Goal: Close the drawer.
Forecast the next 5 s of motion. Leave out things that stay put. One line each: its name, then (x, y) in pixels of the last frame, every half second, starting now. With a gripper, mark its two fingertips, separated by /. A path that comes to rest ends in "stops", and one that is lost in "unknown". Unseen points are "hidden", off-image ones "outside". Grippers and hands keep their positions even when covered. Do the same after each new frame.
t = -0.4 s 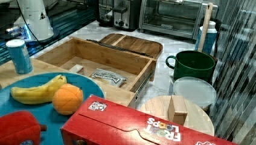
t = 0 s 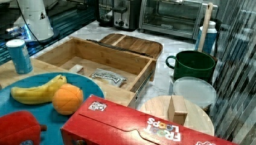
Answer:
wooden drawer with black handle: (100, 69) (100, 69) (100, 69) (100, 69) (100, 69) (100, 69) (100, 69) (100, 69) (96, 72) (92, 76) (83, 84)
black robot gripper: outside outside outside outside (144, 7)/(145, 7) (133, 21)/(135, 22) (127, 33)/(129, 34) (120, 46)/(122, 46) (117, 51)/(119, 52) (114, 55)/(117, 55) (106, 62)/(108, 63)

